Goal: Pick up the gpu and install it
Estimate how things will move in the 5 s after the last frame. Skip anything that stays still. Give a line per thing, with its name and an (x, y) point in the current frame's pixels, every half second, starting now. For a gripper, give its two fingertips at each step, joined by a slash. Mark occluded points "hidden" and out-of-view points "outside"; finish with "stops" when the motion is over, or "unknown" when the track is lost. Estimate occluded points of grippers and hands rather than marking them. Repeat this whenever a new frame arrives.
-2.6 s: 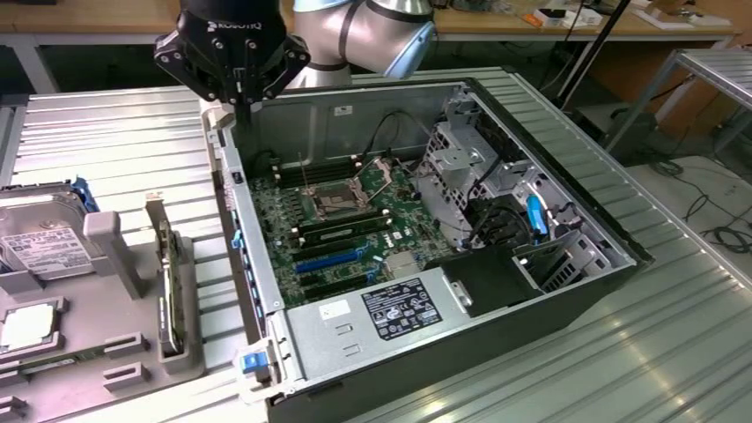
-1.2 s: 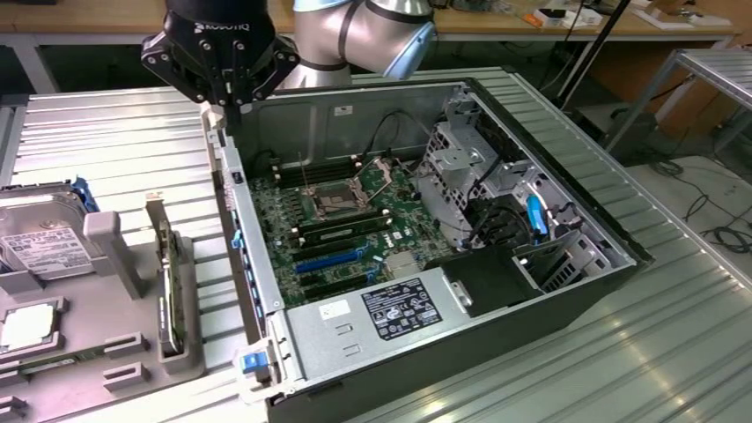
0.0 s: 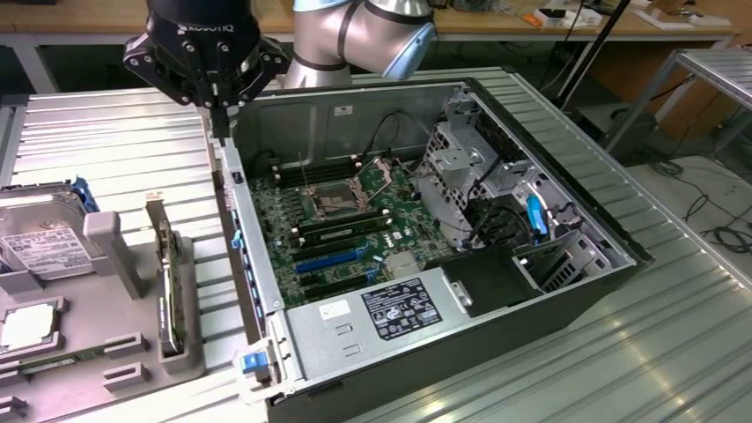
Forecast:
gripper: (313, 121)/(313, 121) (307, 122)/(307, 122) (304, 123)/(303, 123) (295, 123)/(295, 124) (268, 126)/(268, 126) (252, 132)/(252, 132) (240, 138)/(240, 138) (234, 144)/(234, 144) (230, 147)/(230, 147) (240, 147)/(219, 148) (244, 149)/(217, 150)

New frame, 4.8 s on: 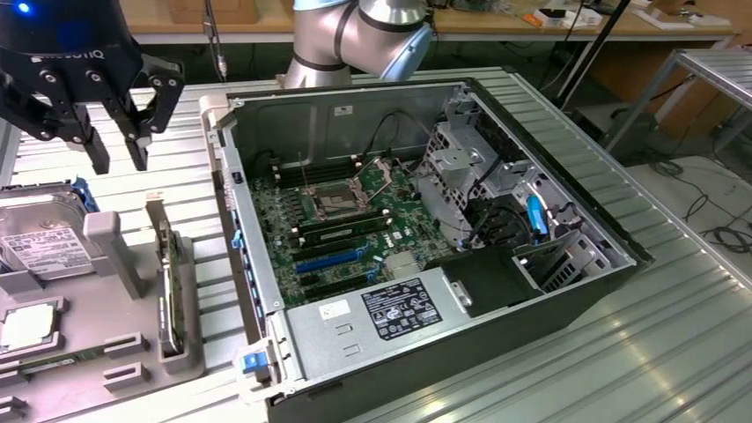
gripper: (243, 146)/(216, 148) (246, 160)/(219, 162) (248, 176)/(222, 178) (250, 187)/(224, 189) (253, 206)/(228, 208) (255, 216)/(230, 218) (256, 224)/(232, 226) (257, 230)/(233, 233) (259, 240)/(235, 242) (259, 244)/(236, 246) (268, 244)/(227, 248)

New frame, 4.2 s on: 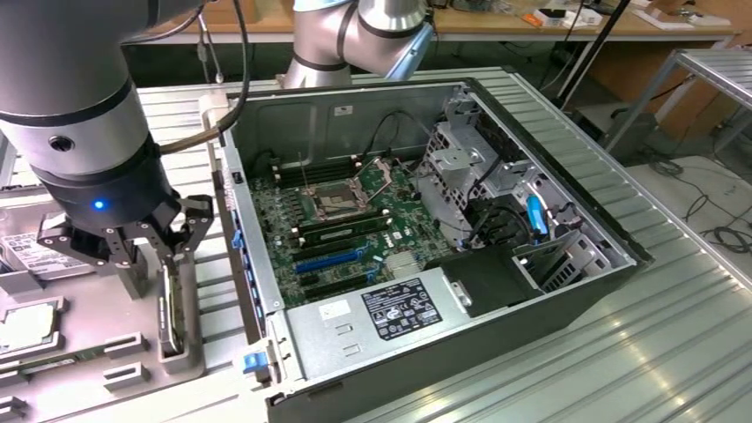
gripper: (259, 244)/(236, 246) (260, 244)/(236, 246) (268, 247)/(228, 252) (271, 261)/(231, 266) (270, 270)/(231, 275) (271, 272)/(232, 277) (270, 272)/(232, 277) (267, 273)/(236, 277) (263, 274)/(239, 277) stops

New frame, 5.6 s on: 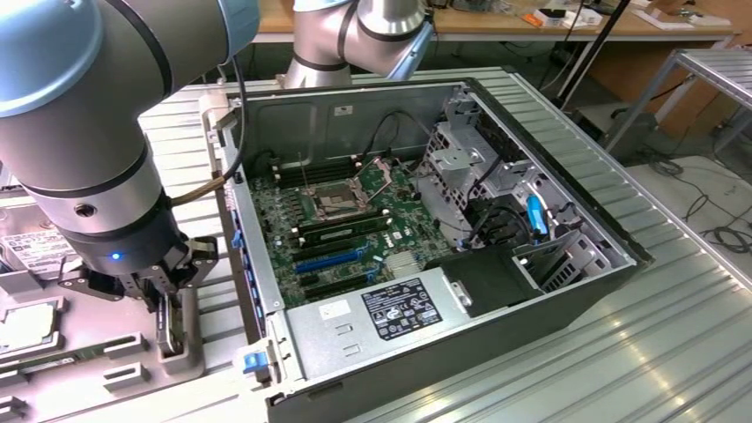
graphics card: (170, 288) (167, 283) (159, 270) (152, 257) (146, 244) stops
gripper: (259, 275)/(244, 276) (258, 271)/(243, 273) (255, 257)/(240, 258) (251, 237)/(235, 239) (248, 225)/(232, 226) (247, 220)/(230, 222) stops

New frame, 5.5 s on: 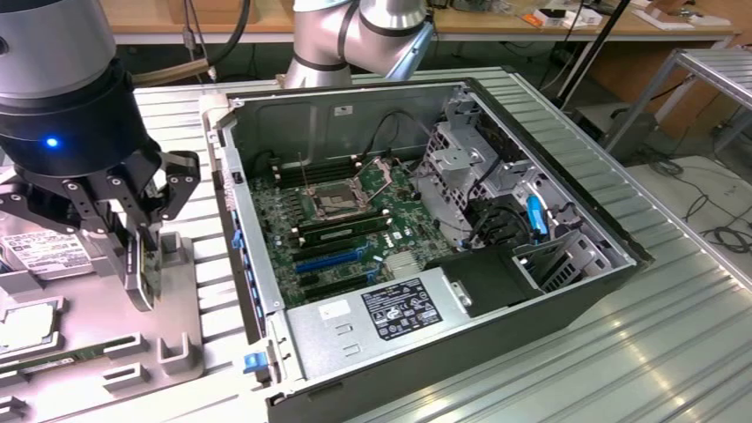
graphics card: (143, 239) (143, 238) (142, 237) (142, 234) (140, 232) (139, 230) (138, 227) (137, 225) (136, 223) stops
gripper: (246, 216)/(229, 218) (246, 216)/(229, 217) (246, 215)/(229, 217) (246, 212)/(228, 214) (245, 208)/(227, 210) (244, 206)/(227, 208) (244, 205)/(226, 206) (244, 202)/(226, 204) (243, 200)/(225, 202) stops

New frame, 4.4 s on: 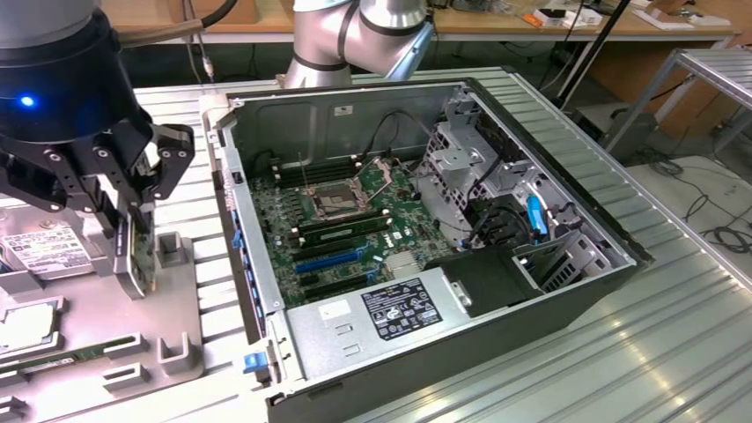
graphics card: (135, 222) (133, 219) (131, 215) (130, 211) (128, 207) (126, 203) (125, 198) (122, 193) (120, 186) (118, 182) (115, 177)
gripper: (243, 199)/(225, 201) (243, 197)/(224, 198) (242, 192)/(223, 194) (241, 188)/(222, 189) (240, 183)/(221, 185) (239, 178)/(220, 179) (238, 173)/(219, 174) (237, 168)/(217, 169) (236, 163)/(216, 164) (235, 155)/(214, 156) (234, 152)/(214, 153)

